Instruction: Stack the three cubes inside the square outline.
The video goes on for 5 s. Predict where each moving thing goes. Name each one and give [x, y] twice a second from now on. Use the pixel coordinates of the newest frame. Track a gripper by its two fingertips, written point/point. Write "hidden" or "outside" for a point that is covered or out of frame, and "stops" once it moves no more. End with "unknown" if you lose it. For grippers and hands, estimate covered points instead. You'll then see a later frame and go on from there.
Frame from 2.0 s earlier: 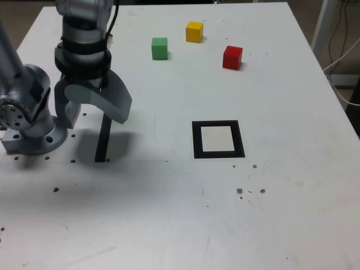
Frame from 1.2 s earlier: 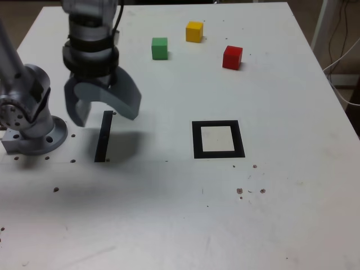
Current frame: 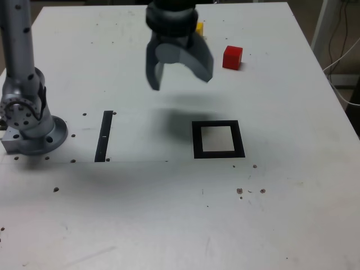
red cube: [232, 58] [232, 58] [232, 58] [232, 58] [232, 58] [231, 58] [227, 58] [227, 52] [217, 66] [210, 83] [210, 111]
gripper: [208, 92]/[160, 83] [234, 70]/[191, 61] [252, 56]/[212, 46] [252, 60]/[214, 49] [248, 67]/[216, 56] [235, 64]/[223, 60] [234, 64]/[223, 60] [234, 59]/[222, 55] [223, 73]/[210, 70] [217, 91]/[203, 89] [215, 122]/[201, 120]

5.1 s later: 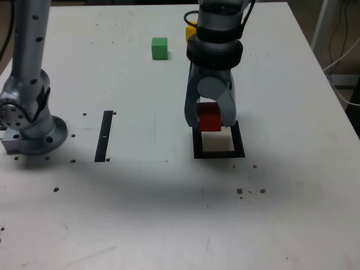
red cube: [210, 117] [211, 125] [213, 133] stops
gripper: [217, 125]/[202, 123] [220, 137]/[206, 135] [247, 146]/[199, 137] [243, 138]/[194, 131] [225, 104]/[179, 96] [213, 71]/[170, 63] [208, 55]/[168, 43] [211, 34]/[173, 22] [212, 26]/[176, 13] [218, 35]/[186, 24] [216, 41]/[188, 31]

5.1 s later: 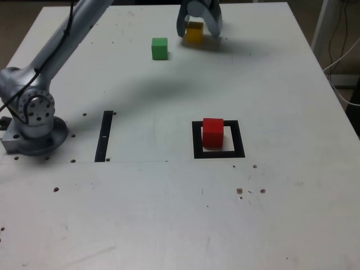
yellow cube: [195, 32] [196, 32] [196, 33] [197, 32] [199, 34] [201, 42] [202, 65] [206, 89] [210, 106] [213, 115] [214, 119]
gripper: [214, 42]/[188, 33] [200, 36]/[191, 33] [201, 37]/[193, 34] [203, 35]/[194, 33] [207, 37]/[197, 34] [206, 48]/[195, 46] [208, 72]/[195, 70] [212, 98]/[199, 96] [214, 114]/[202, 112] [217, 124]/[202, 121] [253, 135]/[201, 125]

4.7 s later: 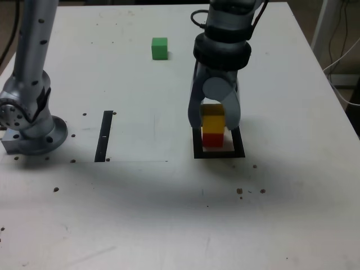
gripper: [245, 131]/[202, 123] [250, 136]/[199, 126] [236, 103]/[186, 95] [214, 72]/[168, 65] [192, 51]/[148, 45] [179, 40]/[139, 32] [176, 47]/[140, 38] [173, 54]/[145, 46] [157, 52]/[149, 49] [160, 53]/[151, 51] [166, 49]/[157, 47]

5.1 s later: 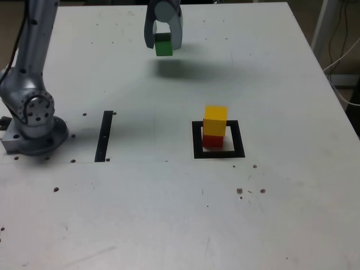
green cube: [163, 44] [174, 46] [184, 65] [198, 82] [207, 92] [215, 100] [219, 105] stops
gripper: [168, 49]/[158, 46] [179, 51]/[168, 49] [190, 73]/[178, 70] [204, 87]/[191, 83] [214, 107]/[201, 102] [246, 118]/[204, 103] [255, 120]/[203, 101] [246, 99]/[192, 84] [188, 87]/[135, 72] [146, 113]/[96, 100] [132, 140]/[83, 129]

